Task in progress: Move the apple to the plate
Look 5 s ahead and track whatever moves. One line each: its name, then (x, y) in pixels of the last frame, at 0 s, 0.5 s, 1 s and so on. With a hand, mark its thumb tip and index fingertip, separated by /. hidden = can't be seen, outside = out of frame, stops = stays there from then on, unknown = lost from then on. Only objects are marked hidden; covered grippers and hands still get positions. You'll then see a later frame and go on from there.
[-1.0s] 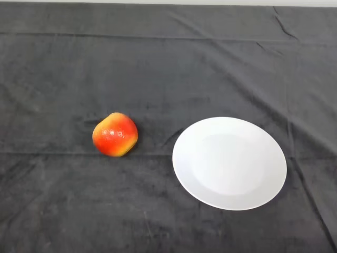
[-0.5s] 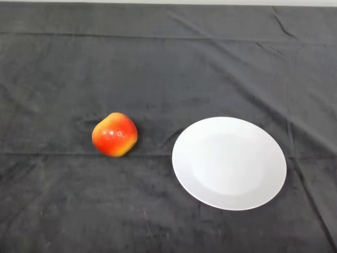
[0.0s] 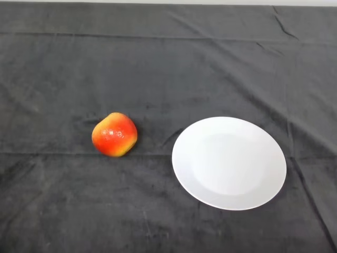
red and yellow apple: (114, 134) (114, 134) (114, 134) (114, 134) (114, 134) (114, 134) (114, 134) (120, 135) (129, 137) (132, 133) (161, 113)
left robot hand: outside outside (37, 166)/(0, 100) (78, 173)/(0, 101) (96, 172)/(21, 102) (125, 170)/(57, 90) (136, 173)/(77, 89) (148, 176)/(113, 98) (147, 162)/(135, 109) (152, 157)/(138, 104) (179, 139)/(169, 82)

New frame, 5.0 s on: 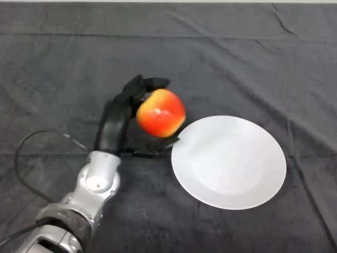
red and yellow apple: (161, 113) (192, 132) (220, 151) (222, 158) (223, 144) (253, 147) (259, 151) (229, 144) (251, 155) (246, 144) (241, 153)
left robot hand: (179, 139)/(169, 82) (204, 160)/(206, 102) (227, 181)/(240, 122) (230, 188)/(242, 129) (224, 193)/(221, 98) (196, 181)/(182, 73) (157, 154)/(119, 47) (115, 147)/(42, 53) (67, 139)/(0, 58) (19, 148)/(0, 79) outside

